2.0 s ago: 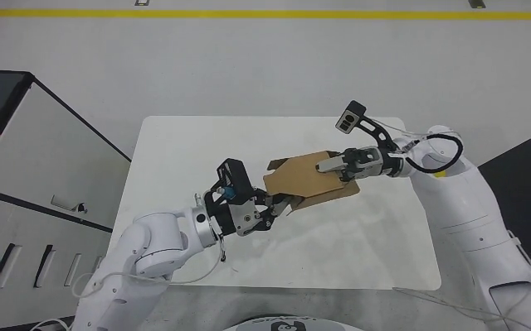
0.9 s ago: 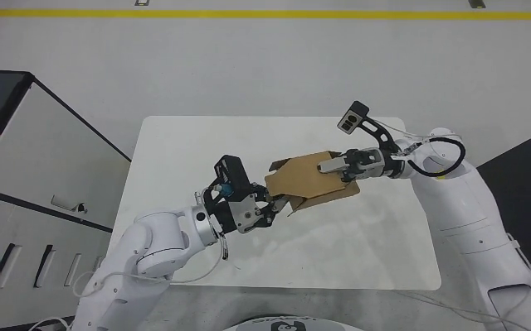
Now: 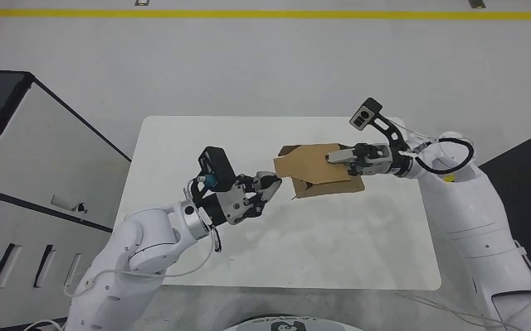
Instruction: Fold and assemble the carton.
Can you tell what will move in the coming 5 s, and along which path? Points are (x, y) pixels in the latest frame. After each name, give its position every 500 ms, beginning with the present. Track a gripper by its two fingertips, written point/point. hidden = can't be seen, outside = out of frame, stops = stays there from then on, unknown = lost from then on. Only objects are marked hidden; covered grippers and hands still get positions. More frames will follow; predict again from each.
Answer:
brown cardboard carton: (320, 170) (320, 179) (320, 180) (322, 158) (320, 161) (319, 168) (317, 173) (315, 177) stops
robot's left gripper: (282, 179)/(282, 180) (290, 181)/(290, 181) (301, 182)/(301, 182) (293, 180)/(293, 180) (301, 186)/(302, 186) (301, 186)/(302, 187) (302, 189)/(303, 189) (304, 189)/(304, 190) (304, 190)/(305, 190) (303, 189)/(303, 189) (299, 181)/(299, 182)
robot's right gripper: (324, 162)/(324, 162) (316, 172)/(316, 172) (316, 172)/(316, 172) (324, 150)/(324, 150) (325, 155)/(325, 155) (329, 161)/(329, 162) (324, 168)/(324, 169) (319, 171)/(319, 172) (318, 171)/(318, 172) (319, 170)/(319, 171) (324, 168)/(323, 168)

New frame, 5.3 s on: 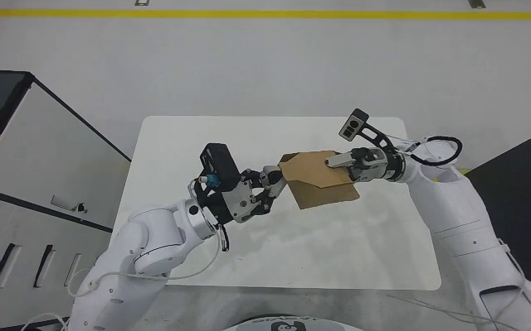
robot's left gripper: (291, 174)/(291, 174) (278, 160)/(279, 161) (289, 163)/(290, 164) (299, 168)/(299, 169) (303, 172)/(303, 173) (296, 166)/(296, 167) (289, 159)/(290, 160) stops
robot's right gripper: (324, 168)/(324, 168) (327, 163)/(327, 164) (326, 166)/(325, 167) (325, 167)/(324, 167) (326, 168)/(325, 168) (326, 162)/(325, 163) (325, 160)/(325, 161) (321, 160)/(321, 160) (316, 160)/(316, 160) stops

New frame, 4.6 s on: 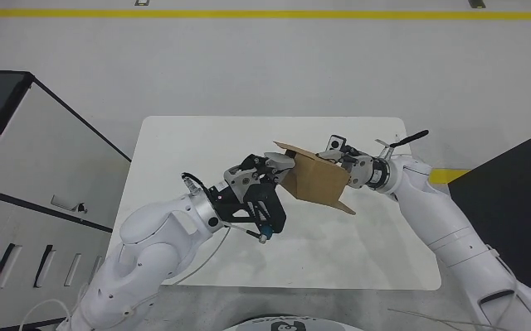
brown cardboard carton: (315, 176) (317, 179) (318, 183) (318, 187) (317, 188) (317, 189) (316, 189) (317, 189) (317, 189) (319, 180) (320, 177)
robot's left gripper: (293, 157)/(293, 157) (295, 161)/(296, 162) (303, 168)/(303, 168) (306, 170)/(306, 171) (306, 170)/(306, 171) (308, 172)/(308, 173) (309, 176)/(309, 177) (307, 176)/(307, 177) (307, 177)/(307, 177) (295, 165)/(295, 166) (274, 146)/(275, 147)
robot's right gripper: (315, 161)/(315, 162) (315, 163)/(314, 164) (314, 167)/(314, 168) (314, 168)/(314, 169) (313, 170)/(313, 170) (313, 172)/(313, 173) (313, 173)/(313, 174) (314, 172)/(314, 173) (314, 172)/(314, 173) (319, 165)/(319, 166) (319, 163)/(319, 163)

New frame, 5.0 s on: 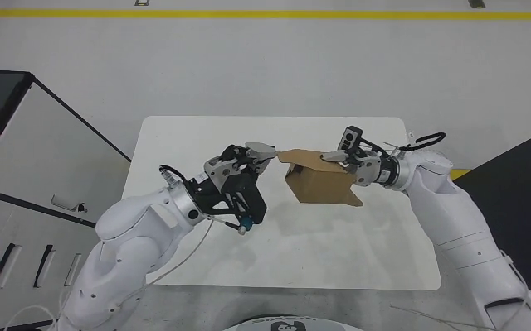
brown cardboard carton: (320, 177) (326, 178) (330, 185) (330, 187) (330, 188) (330, 190) (330, 191) (329, 194) (330, 195) (333, 190) (334, 189)
robot's left gripper: (274, 146)/(275, 147) (297, 168)/(297, 169) (309, 177)/(309, 178) (307, 179)/(307, 180) (311, 186)/(311, 186) (314, 188)/(314, 189) (318, 192)/(318, 192) (319, 194)/(319, 194) (320, 194)/(320, 195) (308, 181)/(308, 182) (294, 156)/(303, 194)
robot's right gripper: (319, 163)/(319, 163) (326, 164)/(326, 164) (331, 169)/(331, 170) (328, 170)/(328, 171) (331, 173)/(331, 173) (331, 174)/(331, 174) (331, 174)/(331, 175) (329, 178)/(329, 179) (329, 181)/(328, 182) (336, 175)/(336, 175) (338, 174)/(338, 174)

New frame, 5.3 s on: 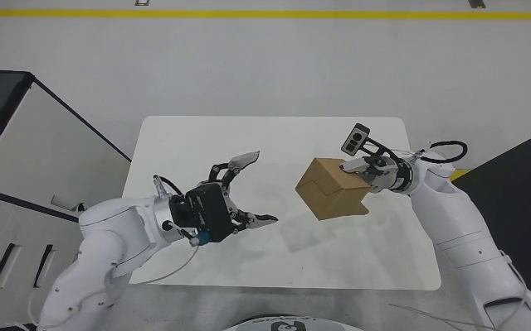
brown cardboard carton: (334, 189) (334, 189) (334, 189) (329, 174) (325, 166) (320, 144) (318, 152) (305, 161) (292, 169) (288, 176) (286, 179)
robot's left gripper: (254, 147)/(276, 221) (222, 135)/(252, 211) (195, 137)/(222, 216) stops
robot's right gripper: (338, 174)/(338, 174) (338, 174)/(338, 174) (338, 174)/(338, 174) (319, 176)/(320, 176) (317, 172)/(317, 172) (307, 161)/(307, 161) (305, 173)/(305, 172) (288, 182)/(288, 181) (290, 186)/(290, 185) (287, 190)/(287, 189) (283, 194)/(283, 194)

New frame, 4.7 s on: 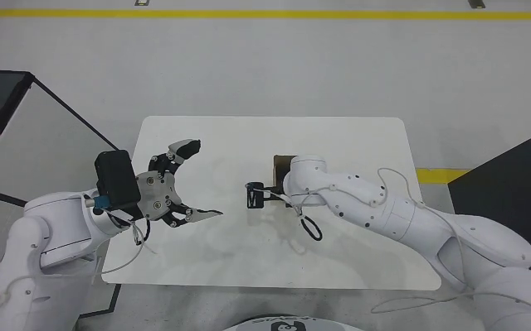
robot's left gripper: (195, 137)/(222, 216) (195, 137)/(222, 216) (195, 137)/(222, 216) (195, 137)/(222, 216) (195, 137)/(222, 216) (195, 137)/(222, 216) (195, 137)/(222, 216) (205, 142)/(232, 211) (233, 170)/(240, 181) (249, 182)/(250, 182) (268, 178)/(268, 178)
robot's right gripper: (285, 193)/(285, 192) (283, 195)/(283, 194) (281, 200)/(281, 190) (278, 213)/(280, 173) (283, 221)/(289, 177) (284, 225)/(294, 175) (303, 203)/(310, 179) (309, 191)/(314, 184) (305, 187)/(308, 186) (306, 186)/(306, 186) (299, 177)/(299, 177)

